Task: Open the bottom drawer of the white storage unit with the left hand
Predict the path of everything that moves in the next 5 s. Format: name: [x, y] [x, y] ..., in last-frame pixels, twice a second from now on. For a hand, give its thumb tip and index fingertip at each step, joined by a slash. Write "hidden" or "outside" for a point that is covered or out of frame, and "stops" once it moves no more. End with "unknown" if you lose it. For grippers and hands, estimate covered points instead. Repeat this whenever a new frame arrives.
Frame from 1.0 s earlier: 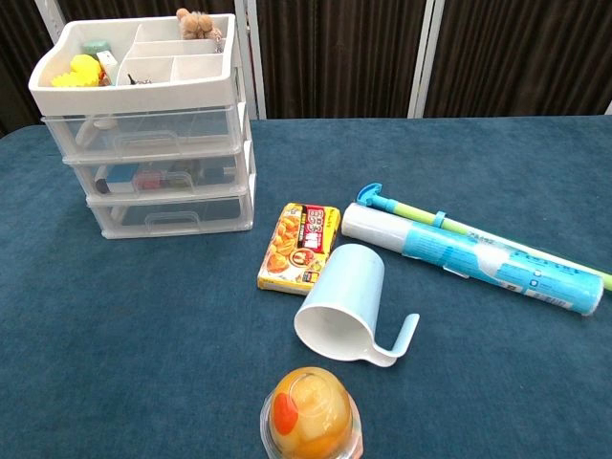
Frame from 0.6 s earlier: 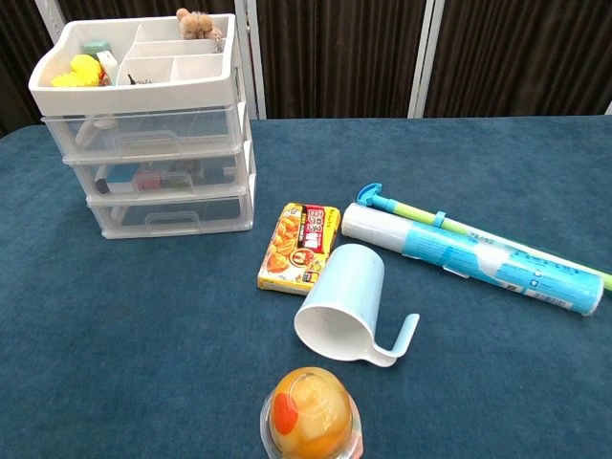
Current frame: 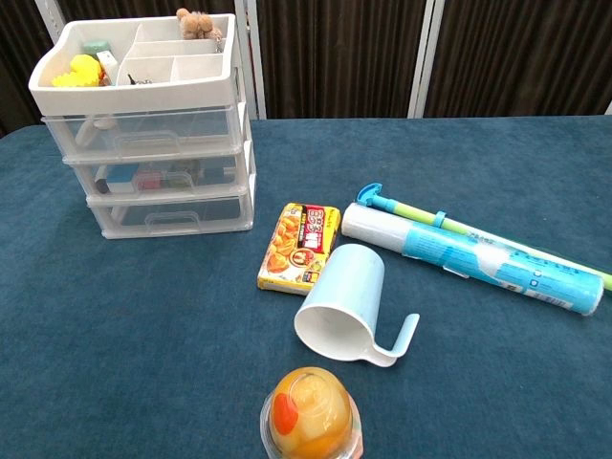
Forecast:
clear plastic bottom drawer: [175, 201] [175, 201] [175, 201] [175, 201] [175, 201] [175, 203] [177, 216] [177, 226] [177, 229] [179, 235] [176, 250]
whiteboard marker with blue cap: hidden hidden hidden hidden hidden hidden hidden [170, 216] [170, 215] [170, 219] [165, 240]
left robot hand: outside [25, 233]/[46, 180] [154, 253]/[159, 222] [179, 252]/[177, 224] [189, 249]/[187, 224] [200, 251]/[200, 230] [195, 267]/[203, 245] [170, 275]/[192, 256] [140, 250]/[162, 233] [128, 256]/[146, 244] [122, 282]/[144, 269]

